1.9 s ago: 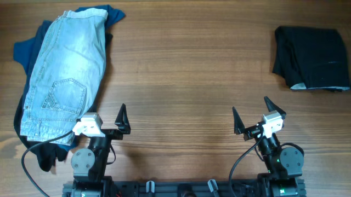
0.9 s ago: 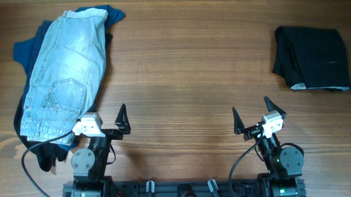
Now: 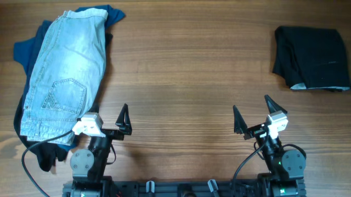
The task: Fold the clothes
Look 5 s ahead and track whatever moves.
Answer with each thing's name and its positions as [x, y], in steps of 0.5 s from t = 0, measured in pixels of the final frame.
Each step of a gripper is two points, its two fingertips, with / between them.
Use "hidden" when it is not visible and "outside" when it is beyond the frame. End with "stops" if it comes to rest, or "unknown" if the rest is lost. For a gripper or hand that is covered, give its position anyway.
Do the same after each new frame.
light blue denim shorts: [65, 77] [65, 77] [65, 77] [65, 77] [66, 76] [70, 72] [86, 56] [125, 62] [136, 62] stops
robot's left gripper: [98, 104]/[125, 105] [93, 86]/[122, 82] [109, 81]/[136, 77] [21, 104]/[37, 81] [23, 100]/[35, 83] [36, 96]/[36, 96] [116, 33]/[117, 33] [188, 43]/[194, 43] [139, 47]/[165, 43] [125, 66]/[153, 63] [125, 67]/[152, 63]
robot's right gripper: [235, 106]/[264, 96] [227, 67]/[253, 55] [206, 52]/[222, 45] [194, 60]/[214, 53] [195, 61]/[216, 53] [195, 60]/[216, 53] [223, 39]/[241, 39] [246, 33]/[264, 36] [230, 47]/[249, 49] [202, 68]/[220, 70] [200, 74]/[200, 74]

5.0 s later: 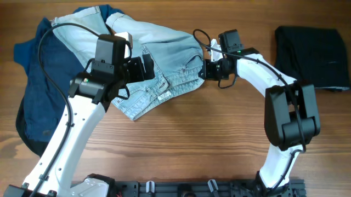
light blue denim shorts: [136, 62] [165, 60] [187, 54] [191, 53] [191, 53] [191, 53] [197, 61] [197, 67] [197, 72] [197, 78] [188, 78]
robot's left gripper: [125, 67]/[152, 63] [124, 68]/[152, 64] [125, 67]/[152, 63] [121, 69]/[149, 67] [118, 69]/[145, 66] [118, 69]/[145, 66] [118, 72]/[145, 69] [120, 64]/[147, 61] [140, 41]/[162, 39] [155, 44]/[175, 43] [164, 42]/[165, 42]
robot's right gripper: [200, 74]/[200, 74] [229, 57]/[229, 57] [244, 21]/[268, 19] [221, 67]/[240, 71] [215, 93]/[230, 98] [220, 97]/[221, 97] [242, 97]/[243, 97] [240, 97]/[263, 108] [236, 82]/[259, 90] stops

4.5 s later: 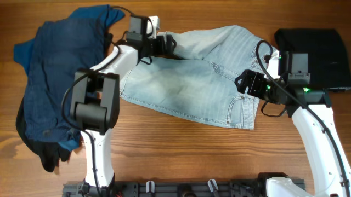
light blue denim shorts: [197, 78] [188, 78] [178, 79] [172, 79] [172, 79] [172, 79] [172, 79] [172, 79] [174, 79] [178, 78] [181, 76]
robot's left gripper: [155, 44]/[175, 43] [164, 42]/[165, 42] [121, 28]/[124, 28] [102, 36]/[131, 34] [116, 73]/[143, 69] [116, 115]/[142, 101] [120, 140]/[140, 122] [114, 136]/[131, 118] [126, 124]/[129, 122] [119, 131]/[131, 121] [123, 127]/[134, 116]
robot's right gripper: [236, 81]/[259, 88] [236, 80]/[259, 88] [235, 76]/[258, 82] [233, 67]/[255, 71] [230, 82]/[252, 87] [234, 92]/[258, 102] [231, 98]/[249, 108] [227, 101]/[241, 108] [232, 105]/[233, 106] [241, 108]/[242, 109] [244, 106]/[245, 107]

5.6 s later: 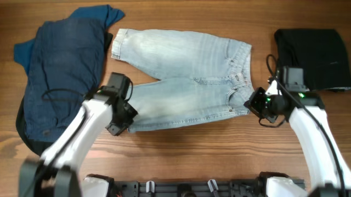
light blue denim shorts: [183, 79] [189, 81] [195, 81] [198, 74] [198, 70] [199, 68] [199, 68] [199, 68] [197, 69] [199, 71] [211, 74]
robot's left gripper: [126, 124]/[126, 124] [116, 123]/[116, 123] [140, 76]/[140, 76] [131, 60]/[149, 51] [132, 62]/[156, 54] [139, 67]/[164, 64] [138, 52]/[160, 49] [139, 61]/[155, 58] [140, 63]/[152, 61] [142, 67]/[159, 64] [145, 69]/[166, 66]
robot's right gripper: [247, 104]/[248, 105] [253, 127]/[254, 128] [255, 97]/[256, 99] [254, 76]/[256, 78] [247, 59]/[266, 74] [247, 75]/[269, 85] [252, 75]/[272, 83] [256, 77]/[271, 83] [253, 70]/[255, 71] [263, 72]/[264, 72] [276, 61]/[276, 61]

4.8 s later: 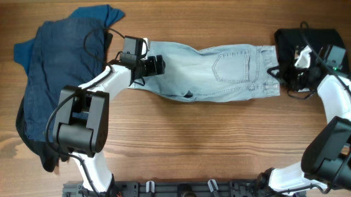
light blue denim shorts: [205, 73] [219, 76] [220, 77] [216, 77] [202, 76] [189, 74] [185, 74] [184, 73] [183, 73] [183, 73] [181, 64]
robot's left gripper: [143, 68]/[163, 65] [145, 74]/[166, 70] [150, 68]/[153, 67] [153, 73]/[153, 73] [155, 73]/[155, 73] [155, 73]/[155, 73] [132, 78]/[152, 72] [118, 73]/[137, 66] [114, 75]/[134, 66] stops
robot's right gripper: [269, 70]/[270, 71] [282, 65]/[282, 65] [275, 64]/[276, 65] [272, 64]/[273, 64] [220, 58]/[220, 58] [182, 54]/[182, 54] [166, 58]/[167, 58] [154, 61]/[175, 58] [204, 77]/[224, 88] [211, 98]/[211, 98] [220, 65]/[220, 65]

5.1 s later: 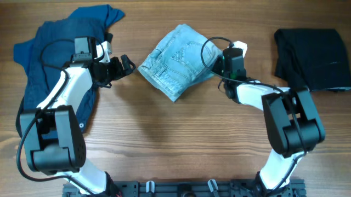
light blue denim shorts: [181, 61] [181, 61] [181, 61] [181, 60] [211, 53] [229, 48] [229, 48] [229, 47] [232, 38] [227, 38] [216, 48]
robot's left gripper: [114, 75]/[134, 66] [113, 75]/[133, 66] [103, 76]/[121, 65] [103, 77]/[122, 66] [103, 77]/[122, 66] [103, 77]/[122, 66] [103, 77]/[122, 65] [103, 77]/[122, 66] [102, 77]/[121, 66] [99, 76]/[118, 64] [99, 76]/[118, 65]
robot's right gripper: [222, 56]/[222, 56] [213, 54]/[231, 67] [171, 76]/[186, 92] [177, 86]/[178, 87] [223, 75]/[223, 76] [229, 62]/[247, 69] [208, 56]/[216, 79] [209, 61]/[212, 84] [211, 49]/[211, 68] [216, 56]/[217, 57] [224, 75]/[225, 76]

